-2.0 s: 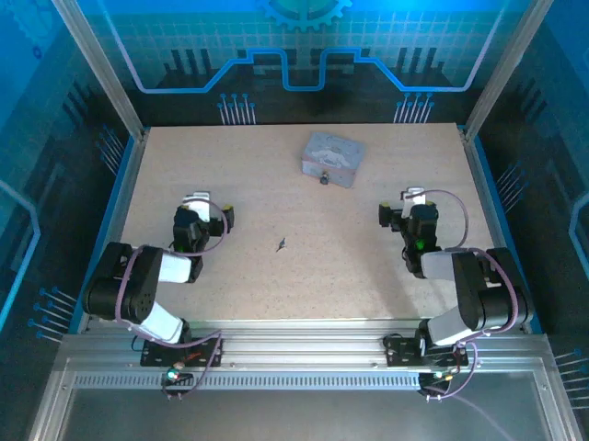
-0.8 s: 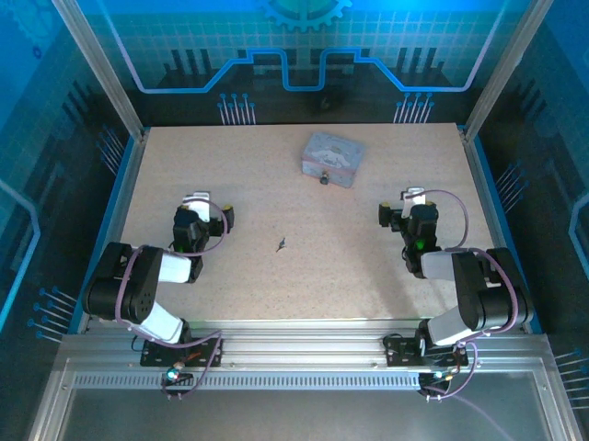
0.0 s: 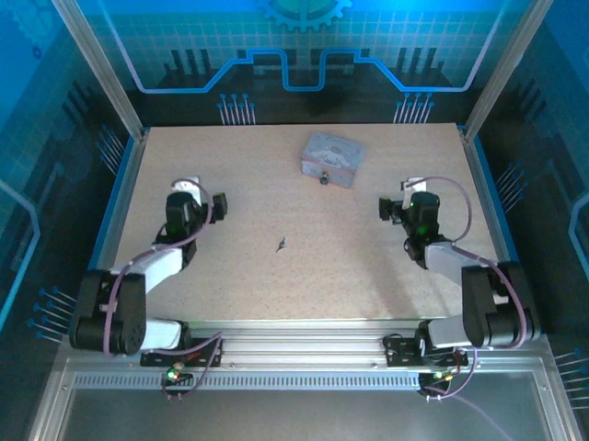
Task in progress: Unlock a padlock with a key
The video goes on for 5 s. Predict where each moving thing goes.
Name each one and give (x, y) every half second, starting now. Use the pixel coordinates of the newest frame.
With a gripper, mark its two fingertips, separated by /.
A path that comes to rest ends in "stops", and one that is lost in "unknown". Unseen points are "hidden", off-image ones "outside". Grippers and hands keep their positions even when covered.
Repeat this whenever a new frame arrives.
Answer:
robot's left gripper: (184, 197)/(216, 196) (206, 223)/(231, 217) (233, 255)/(247, 250) (232, 256)/(247, 252) stops
robot's right gripper: (390, 197)/(422, 198) (333, 207)/(355, 205) (281, 241)/(288, 238) (277, 240)/(285, 238) (280, 241)/(289, 239) (278, 244)/(287, 243) (278, 244)/(286, 243) (279, 244)/(284, 243) (280, 244)/(283, 243) (279, 239)/(283, 238) (279, 237)/(283, 236)

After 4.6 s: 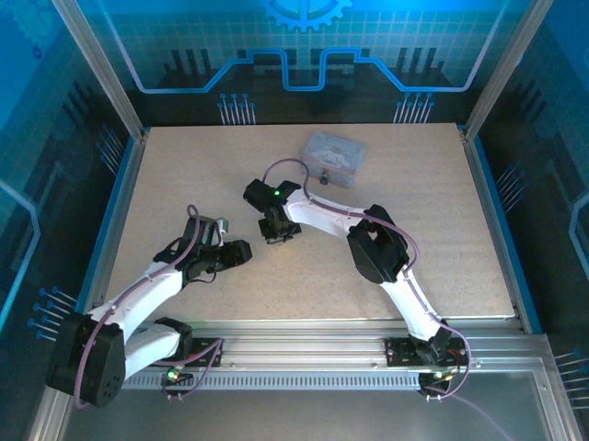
small metal keys: (281, 242) hidden hidden (267, 221) (269, 234) (276, 255) stops
robot's left gripper: (231, 257)/(248, 253) (234, 255)/(252, 252) (240, 230)/(256, 227) (248, 220)/(258, 217) (253, 219)/(260, 215) (245, 226)/(255, 222) (237, 253)/(247, 249) (252, 264)/(260, 262) (263, 262)/(269, 261) stops
robot's right gripper: (279, 238)/(283, 237) (279, 233)/(283, 233) (272, 223)/(275, 222) (269, 225)/(271, 223) (268, 227)/(270, 224) (273, 229)/(275, 227) (271, 245)/(276, 240) (289, 238)/(294, 237) (283, 246)/(289, 247) (280, 247)/(286, 248) (279, 248)/(282, 248)

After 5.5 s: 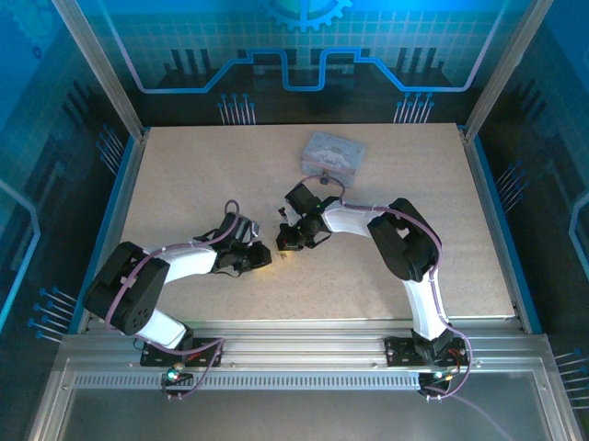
small metal keys: (281, 254) (282, 242) (270, 220) (269, 212) (274, 197) (275, 196) (275, 195) (275, 196) (274, 196) stops
robot's left gripper: (265, 261)/(269, 260) (263, 251)/(267, 250) (247, 222)/(253, 223) (251, 214)/(261, 220) (261, 188)/(265, 193) (265, 183)/(267, 187) (273, 187)/(275, 190) (274, 188)/(274, 188) (273, 193)/(273, 193) (259, 207)/(259, 207) (269, 203)/(269, 203)
robot's right gripper: (281, 249)/(281, 249) (279, 233)/(279, 233) (266, 206)/(266, 206) (265, 198)/(265, 198) (274, 181)/(274, 181) (276, 177)/(276, 177) (275, 176)/(275, 176) (276, 172)/(276, 172) (280, 180)/(283, 178) (311, 171)/(327, 173) (325, 186)/(343, 190)

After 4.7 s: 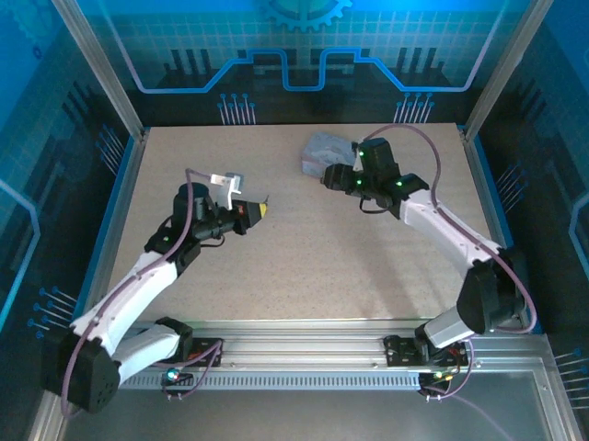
small metal keys: (266, 202) (275, 198) (276, 198) (275, 198) (275, 207) (276, 218) (277, 229) (281, 245) (285, 243) (283, 232) (287, 234)
light blue tin box: (332, 159) (332, 159) (332, 159) (332, 159) (330, 164) (327, 170) (324, 176) (306, 192) (294, 203) (293, 203) (286, 204)
small padlock: (324, 179) hidden hidden hidden hidden hidden hidden (302, 213) (292, 219) (292, 220) (282, 224)
robot's left gripper: (262, 206)/(262, 206) (272, 201)/(272, 201) (273, 201)/(273, 201) (272, 200)/(272, 200) (272, 203)/(272, 203) (271, 204)/(271, 204) (270, 224)/(270, 224) (278, 247)/(278, 247) (282, 244)/(282, 244) (281, 233)/(281, 233) (285, 237)/(285, 237)
robot's right gripper: (329, 176)/(348, 181) (319, 185)/(335, 187) (317, 171)/(330, 174) (323, 179)/(334, 182) (324, 178)/(331, 180) (325, 179)/(329, 180) (319, 197)/(322, 198) (303, 212)/(306, 212) (296, 220)/(298, 222) stops

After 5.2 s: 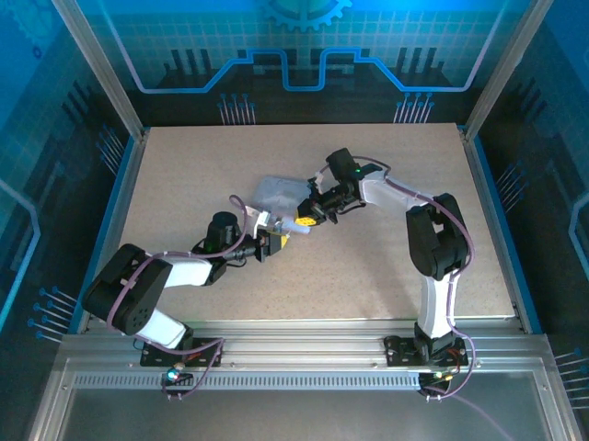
small metal keys: (288, 235) (274, 233) (251, 235) (258, 237) (264, 240) hidden hidden hidden (277, 230) (277, 233) (279, 235)
robot's left gripper: (285, 237)/(285, 237) (272, 233)/(272, 233) (248, 237)/(248, 237) (251, 242)/(251, 242) (262, 242)/(262, 242) (261, 238)/(261, 238) (262, 238)/(262, 238) (260, 238)/(273, 251) (266, 232)/(272, 243) (274, 231)/(276, 237) (276, 226)/(277, 232)
robot's right gripper: (297, 222)/(297, 222) (300, 227)/(304, 228) (282, 226)/(290, 226) (280, 217)/(288, 220) (265, 222)/(275, 226) (266, 228)/(275, 232) (268, 229)/(268, 229) (267, 223)/(267, 223) (279, 222)/(279, 222) stops

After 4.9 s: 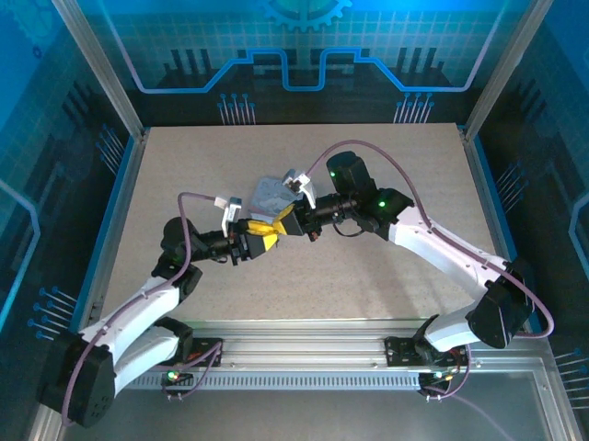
small metal keys: (278, 235) (281, 234) (257, 236) (239, 243) (236, 252) (236, 254) (237, 254) (244, 257) (248, 260) stops
light blue tin box: (281, 205) (281, 205) (281, 205) (282, 205) (283, 205) (282, 204) (282, 203) (287, 200) (294, 206) (298, 213) (298, 213)
robot's left gripper: (275, 227)/(276, 233) (276, 228)/(276, 228) (261, 231)/(261, 231) (232, 247)/(232, 247) (230, 252)/(230, 252) (230, 254)/(230, 254) (231, 254)/(231, 254) (239, 258)/(239, 258) (245, 258)/(245, 258) stops
robot's right gripper: (276, 224)/(276, 224) (275, 221)/(275, 221) (276, 210)/(289, 202) (259, 239)/(272, 236) (274, 235)/(288, 234) (276, 229)/(289, 231) (275, 228)/(287, 230) (283, 226)/(288, 227) (297, 232)/(302, 232) (297, 244)/(312, 243) (299, 238)/(312, 238)

